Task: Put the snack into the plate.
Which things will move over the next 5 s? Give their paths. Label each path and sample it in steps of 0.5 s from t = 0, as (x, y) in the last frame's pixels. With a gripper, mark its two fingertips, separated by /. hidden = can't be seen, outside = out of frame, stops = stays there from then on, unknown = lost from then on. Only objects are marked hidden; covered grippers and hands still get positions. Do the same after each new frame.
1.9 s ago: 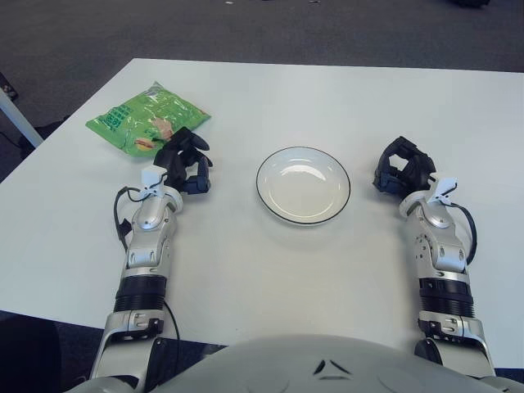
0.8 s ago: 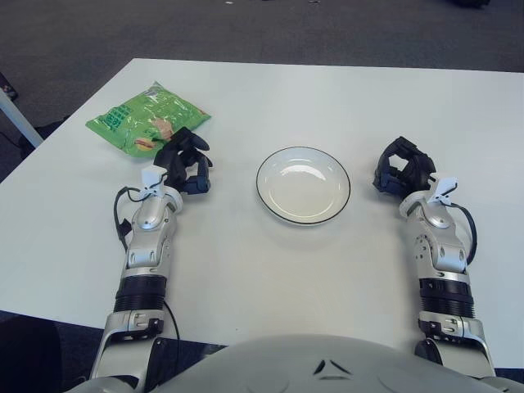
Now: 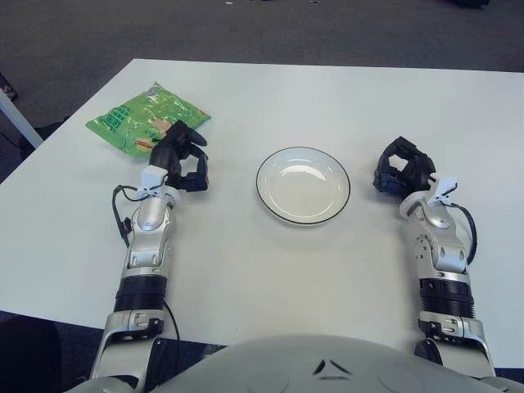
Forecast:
green snack bag: (148, 121) (143, 121) (139, 121) (138, 121) stops
left gripper: (203, 153)/(206, 144) (199, 155)/(204, 147) (193, 154)/(198, 147) (182, 151)/(186, 143) (170, 145)/(168, 135) (162, 143)/(156, 128) (161, 136)/(150, 117) (162, 127)/(144, 95) (163, 118)/(138, 74) (160, 113)/(134, 66) (157, 117)/(131, 74)

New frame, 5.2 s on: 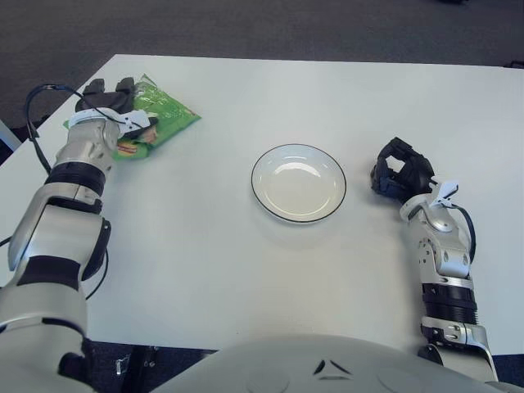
green snack bag: (134, 120) (134, 120) (139, 121) (148, 129) (153, 134) (155, 136) (154, 133) (154, 132) (156, 129) (169, 117) (182, 105)
left gripper: (156, 120)/(130, 79) (161, 119)/(135, 80) (167, 115)/(147, 83) (168, 120)/(148, 93) (172, 127)/(155, 99) (176, 134)/(164, 102) (170, 126)/(164, 100) (167, 122)/(167, 99) (169, 118)/(173, 98) (182, 111)/(189, 95) (194, 103)/(204, 91)

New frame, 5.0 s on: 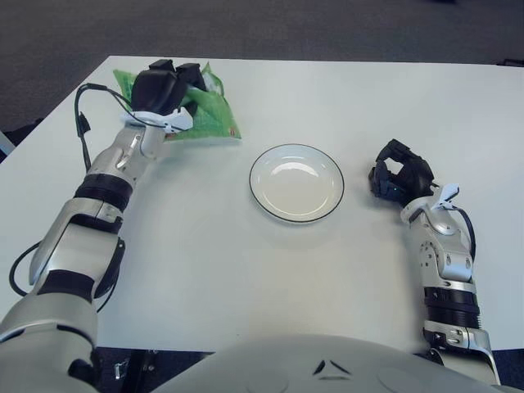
green snack bag: (182, 105) (193, 111) (205, 104) (222, 98) (236, 100) (246, 101) (262, 96) (276, 100) (290, 111) (304, 122) (311, 132)
left gripper: (194, 103)/(204, 91) (202, 98)/(211, 96) (213, 88)/(223, 91) (232, 80)/(242, 83) (242, 79)/(252, 84) (250, 78)/(259, 83) (264, 73)/(273, 77) (283, 73)/(292, 79) (297, 82)/(306, 88) (310, 91)/(319, 98) (317, 104)/(326, 109)

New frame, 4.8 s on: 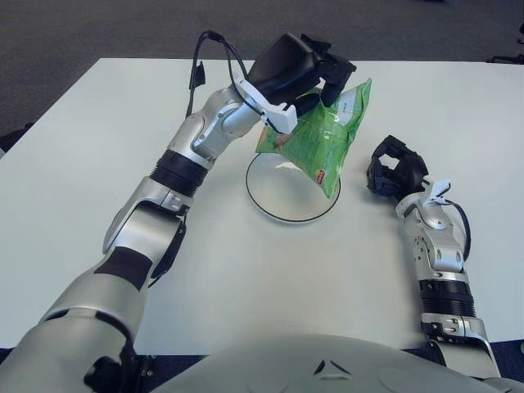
green snack bag: (313, 129) (308, 138) (302, 147) (297, 156) (296, 157) (296, 157) (295, 157) (294, 157) stops
left gripper: (318, 97)/(327, 105) (315, 115)/(325, 116) (312, 132)/(323, 128) (309, 149)/(322, 139) (301, 162)/(337, 138) (290, 176)/(348, 142) (285, 172)/(344, 134) (276, 143)/(326, 96) (267, 120)/(306, 62) (257, 106)/(281, 45) (239, 95)/(248, 44)

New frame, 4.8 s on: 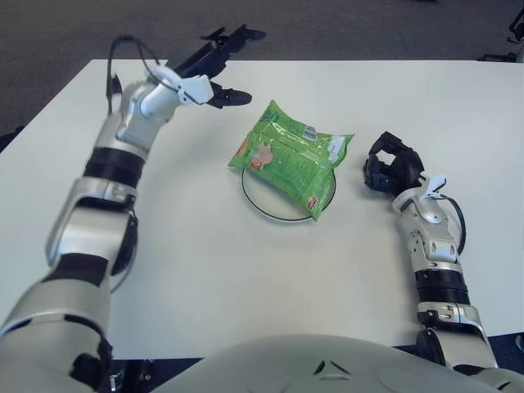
green snack bag: (291, 156) (291, 156) (292, 157) (295, 157) (296, 157) (300, 159) (301, 159) (300, 159) (296, 158) (293, 157) (291, 157)
left gripper: (251, 98)/(265, 34) (220, 89)/(221, 58) (209, 101)/(201, 82) (213, 127)/(197, 108) (207, 154)/(199, 126) (199, 144)/(201, 131) (200, 140)/(206, 132) (201, 141)/(208, 134) (204, 145)/(210, 140) (209, 150)/(217, 147) (213, 153)/(220, 150)
right gripper: (373, 154)/(369, 155) (373, 153)/(369, 154) (374, 153)/(371, 154) (377, 153)/(374, 155) (377, 153)/(374, 155) (380, 154)/(377, 156) (390, 153)/(388, 155) (401, 148)/(401, 149) (406, 142)/(405, 142) (400, 138)/(400, 141) (399, 135)/(401, 139)

